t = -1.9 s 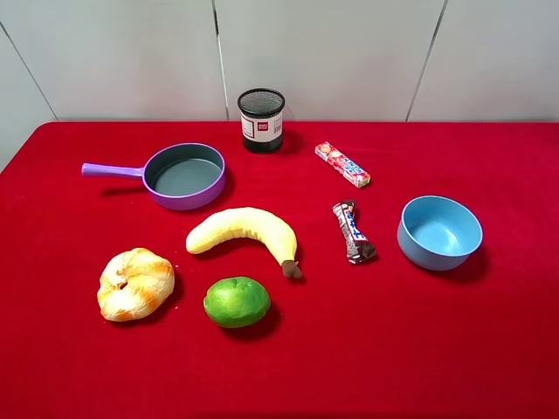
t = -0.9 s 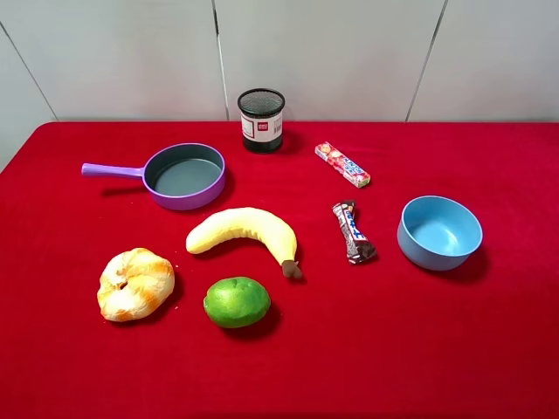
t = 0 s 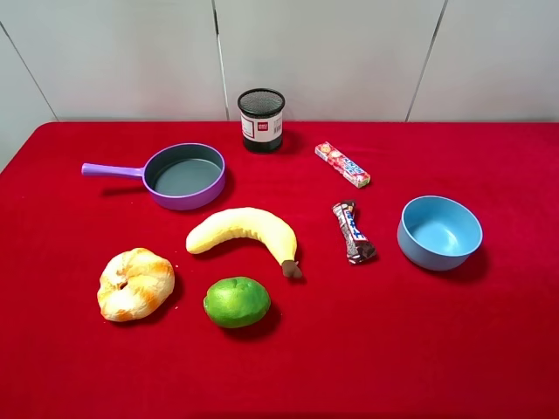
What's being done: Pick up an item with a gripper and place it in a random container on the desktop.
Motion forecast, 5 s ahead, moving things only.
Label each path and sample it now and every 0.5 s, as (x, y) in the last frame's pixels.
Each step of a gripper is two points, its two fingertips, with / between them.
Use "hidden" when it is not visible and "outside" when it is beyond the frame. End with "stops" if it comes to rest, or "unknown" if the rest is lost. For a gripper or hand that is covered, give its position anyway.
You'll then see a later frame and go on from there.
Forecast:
black robot gripper: outside outside outside outside outside (99, 218)/(58, 161) (170, 249)/(146, 186) (207, 290)/(193, 223) (215, 325)/(211, 257) (224, 330)/(221, 265) (240, 321)/(234, 264)

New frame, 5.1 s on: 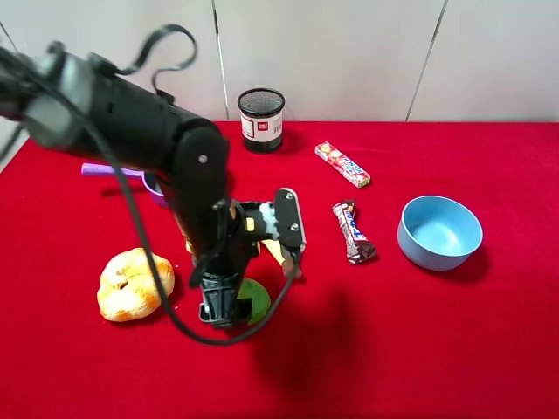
green lime: (237, 302) (237, 302) (237, 302) (237, 302) (233, 304) (239, 265) (241, 204) (242, 142) (248, 83) (256, 73) (263, 67)
black robot gripper: (243, 319)/(236, 264) (246, 327)/(239, 270) (245, 326)/(239, 276) (242, 321)/(239, 283) (240, 323)/(236, 284) (247, 284)/(238, 249) (250, 223)/(238, 190) (252, 160)/(238, 129) (260, 101)/(243, 71) (269, 91)/(251, 62) (278, 85)/(258, 55)

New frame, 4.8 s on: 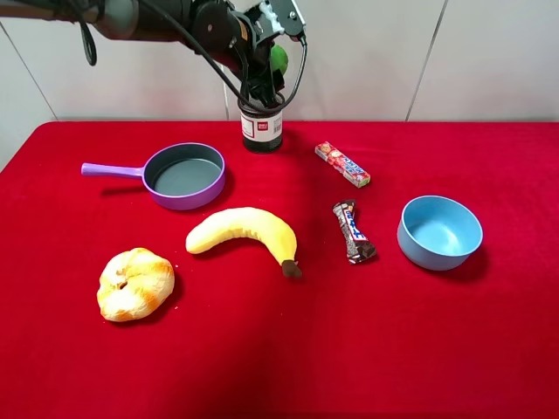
green lime: (262, 64) (265, 72) (267, 81) (266, 80) (266, 79) (263, 116) stops
black robot gripper: (277, 82)/(257, 52) (280, 90)/(260, 61) (283, 99)/(263, 69) (281, 97)/(261, 67) (281, 97)/(261, 67) (288, 104)/(256, 58) (288, 104)/(256, 58) (274, 100)/(243, 54) (251, 100)/(222, 55) (213, 120)/(184, 71) (156, 162)/(124, 106)

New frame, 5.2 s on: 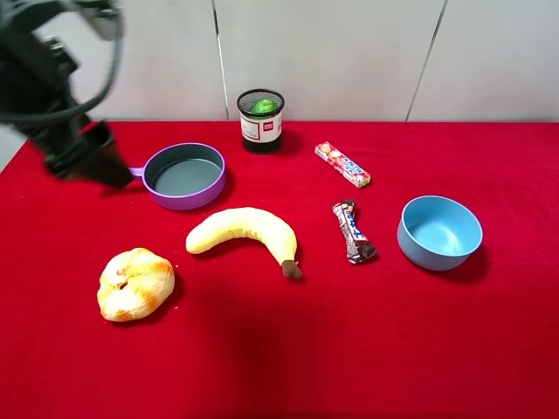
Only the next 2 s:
black robot gripper: (128, 182)/(94, 125) (57, 254)/(21, 198) (11, 326)/(0, 267) outside outside

